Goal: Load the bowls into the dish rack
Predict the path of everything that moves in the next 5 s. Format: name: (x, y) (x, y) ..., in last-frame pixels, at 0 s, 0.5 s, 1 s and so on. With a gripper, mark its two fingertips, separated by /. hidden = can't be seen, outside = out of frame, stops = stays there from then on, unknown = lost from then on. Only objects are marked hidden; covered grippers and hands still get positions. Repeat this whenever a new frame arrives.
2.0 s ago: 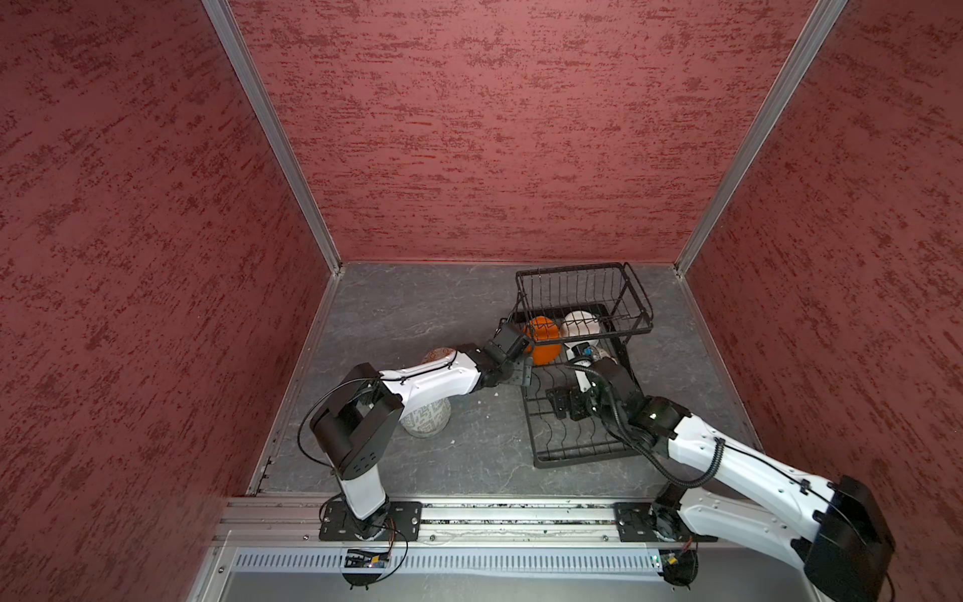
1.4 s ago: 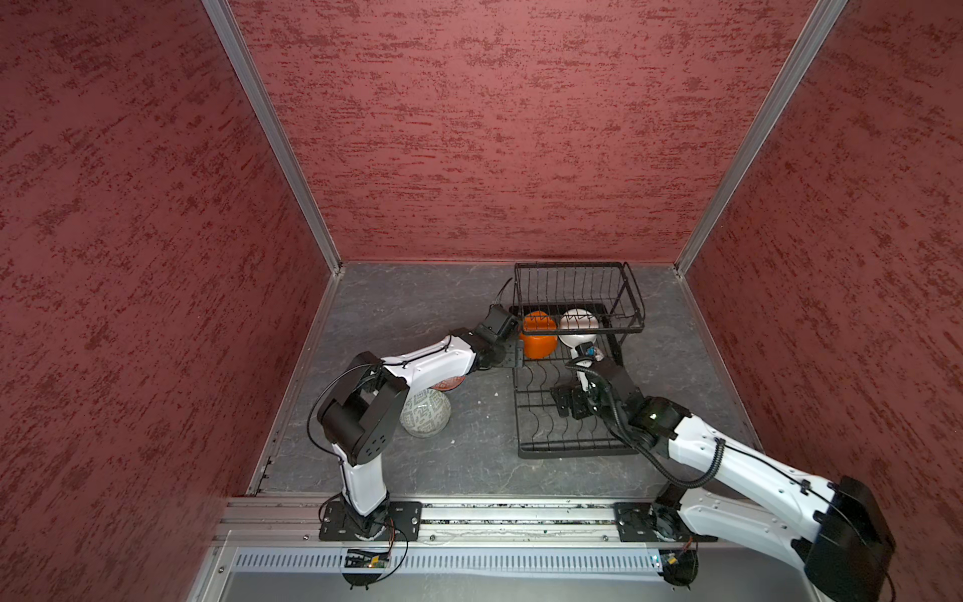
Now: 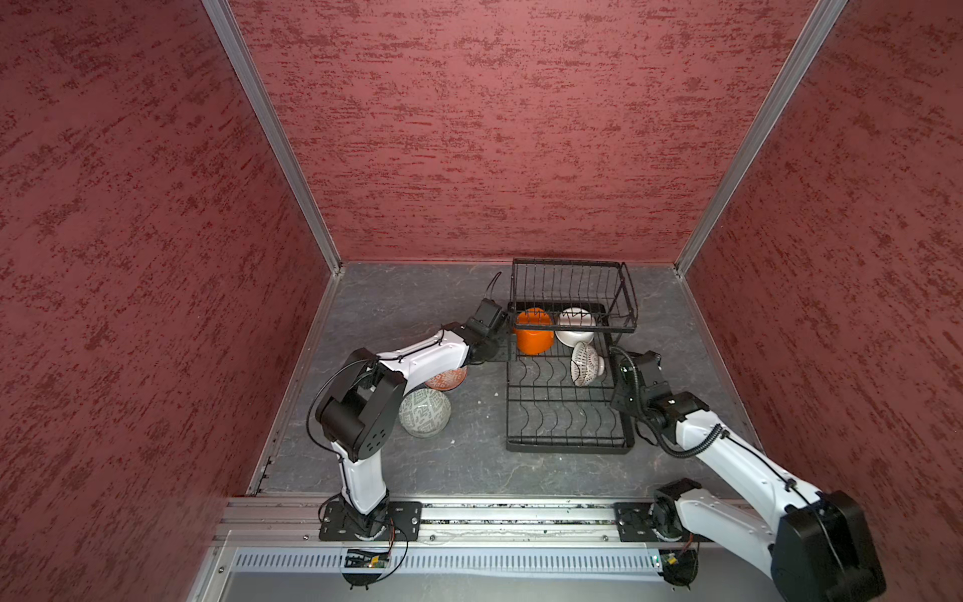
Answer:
black wire dish rack: (569, 355) (559, 343) (552, 331) stops
orange bowl: (534, 331) (525, 321) (518, 312) stops
white bowl: (575, 325) (566, 315) (557, 306) stops
brown and white patterned bowl: (587, 363) (578, 351) (570, 339) stops
robot's left gripper: (484, 349)/(513, 348) (476, 345)/(505, 342) (468, 345)/(497, 342) (467, 342)/(500, 339) (445, 345)/(482, 341) (401, 385)/(443, 377) (390, 422)/(423, 412) (398, 433)/(422, 424) (406, 432)/(420, 427) (410, 429)/(416, 426) (415, 422)/(417, 421)
robot's right gripper: (621, 395)/(627, 397) (612, 382)/(615, 383) (603, 364)/(610, 365) (601, 353)/(624, 360) (605, 350)/(631, 358) (601, 352)/(628, 360) (578, 357)/(605, 362) (573, 355)/(599, 359) stops

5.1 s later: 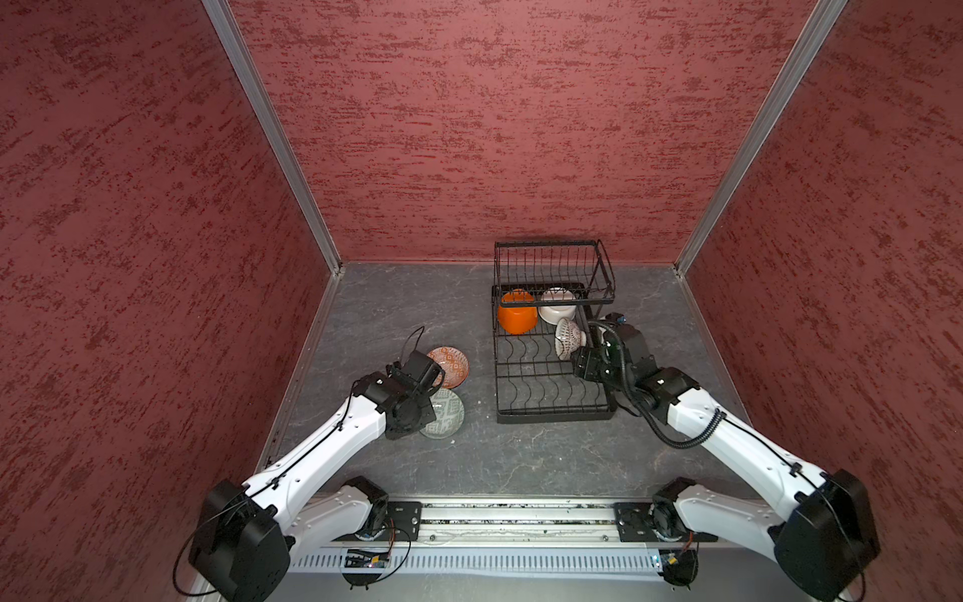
grey-green patterned bowl: (439, 412) (443, 402) (452, 392) (471, 384) (489, 379) (499, 376) (501, 374) (509, 373) (524, 367) (540, 356) (548, 347)
robot's left gripper: (415, 422)/(417, 421) (415, 414)/(417, 413) (422, 399)/(424, 398) (444, 389)/(445, 389) (465, 380)/(467, 380) (472, 376)/(474, 376) (476, 374)/(477, 374) (471, 372)/(487, 371) (456, 365)/(494, 362) (444, 373)/(482, 368) (438, 376)/(475, 370)
robot's right gripper: (570, 356)/(596, 360) (569, 357)/(595, 361) (563, 353)/(588, 356) (538, 357)/(559, 356) (514, 370)/(532, 367) (512, 374)/(525, 371) (518, 369)/(522, 369) (525, 368)/(526, 368) (555, 354)/(556, 354) (563, 349)/(565, 349) (563, 344)/(564, 344)

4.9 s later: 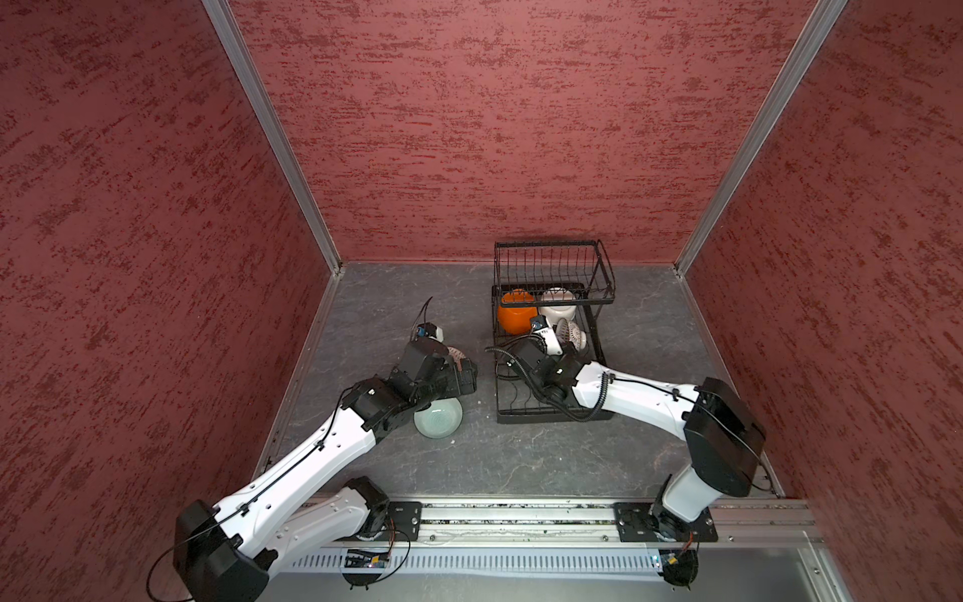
robot's left gripper: (439, 375)/(476, 369) (434, 375)/(471, 368) (432, 375)/(469, 368) (431, 375)/(468, 368) (430, 377)/(468, 369) (430, 377)/(468, 369) (430, 377)/(467, 370) (429, 379)/(466, 372) (428, 381)/(465, 373) (427, 381)/(464, 373) (420, 386)/(457, 376)
robot's right gripper: (563, 346)/(565, 346) (558, 337)/(559, 337) (559, 326)/(560, 326) (561, 328)/(562, 327) (564, 330)/(565, 329) (560, 327)/(561, 327) (561, 329)/(562, 328) (555, 328)/(556, 328) (549, 330)/(552, 329) (545, 335)/(553, 332) (534, 337)/(553, 330)

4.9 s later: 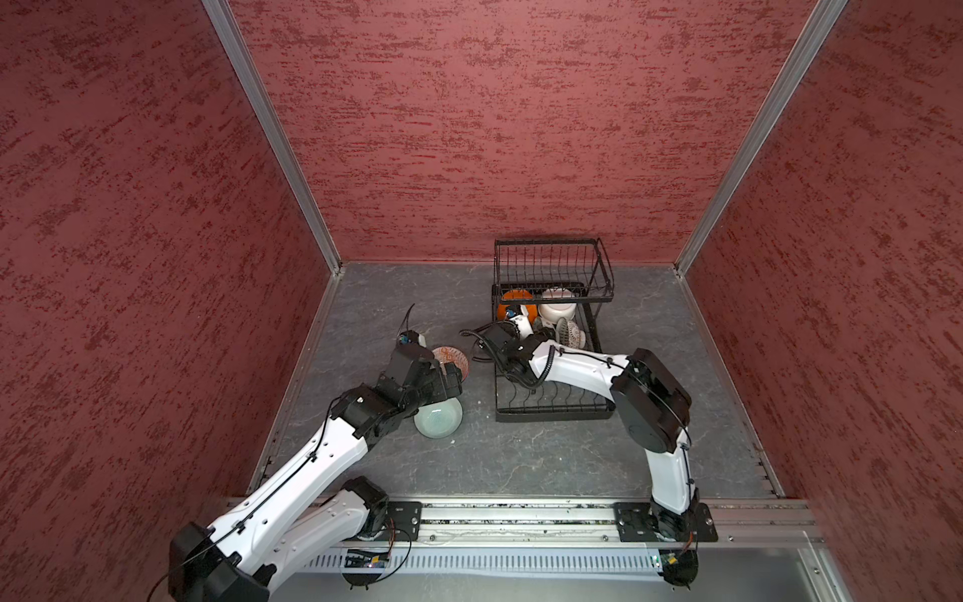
plain pale green bowl: (438, 417) (438, 417) (438, 417) (438, 417) (438, 416) (438, 414) (438, 414) (442, 416) (452, 420) (464, 415) (473, 403)
robot's left gripper: (423, 383)/(460, 374) (411, 396)/(449, 383) (411, 398)/(448, 385) (410, 398)/(448, 384) (405, 412)/(443, 397) (405, 437)/(436, 423) (418, 434)/(431, 428) (423, 434)/(427, 432) (428, 433)/(430, 432) (442, 417)/(445, 417) (449, 406)/(451, 405)
robot's right gripper: (537, 337)/(553, 331) (535, 350)/(556, 342) (531, 356)/(552, 349) (530, 358)/(553, 352) (528, 352)/(553, 346) (527, 349)/(554, 343) (524, 352)/(550, 346) (521, 355)/(547, 349) (513, 355)/(539, 348) (492, 362)/(516, 354) (483, 385)/(499, 378)

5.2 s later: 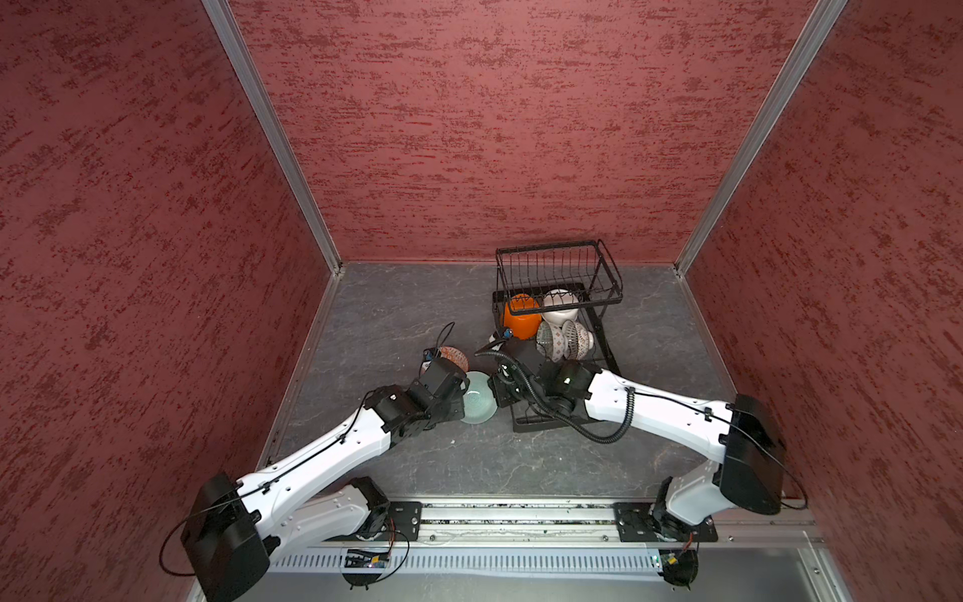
plain pale green bowl: (476, 397) (479, 394) (483, 391) (496, 385) (509, 377) (515, 372) hidden hidden (533, 347) stops
robot's left gripper: (452, 401)/(454, 401) (456, 397)/(458, 397) (461, 395)/(463, 394) (455, 390)/(484, 384) (440, 386)/(476, 377) (431, 392)/(467, 382) (428, 392)/(463, 382) (425, 394)/(460, 383) (421, 397)/(456, 385) stops
robot's right gripper: (488, 384)/(498, 380) (492, 386)/(500, 384) (501, 384)/(503, 384) (518, 380)/(521, 379) (537, 365)/(539, 365) (553, 356)/(554, 355) (550, 351)/(552, 350) (545, 341)/(547, 340) stops

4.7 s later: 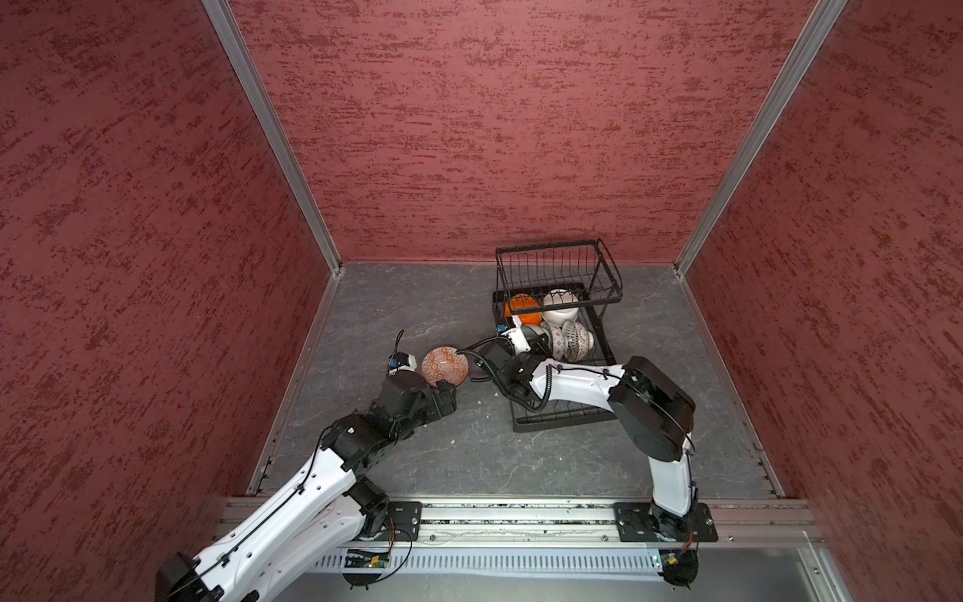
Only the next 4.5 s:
robot's right gripper: (545, 336)/(546, 336) (542, 334)/(544, 333) (539, 334)/(540, 334) (538, 335)/(539, 334) (535, 337)/(538, 336) (531, 341)/(538, 338) (525, 346)/(542, 339) (520, 344)/(543, 336) (519, 353)/(546, 345) (520, 369)/(549, 361)

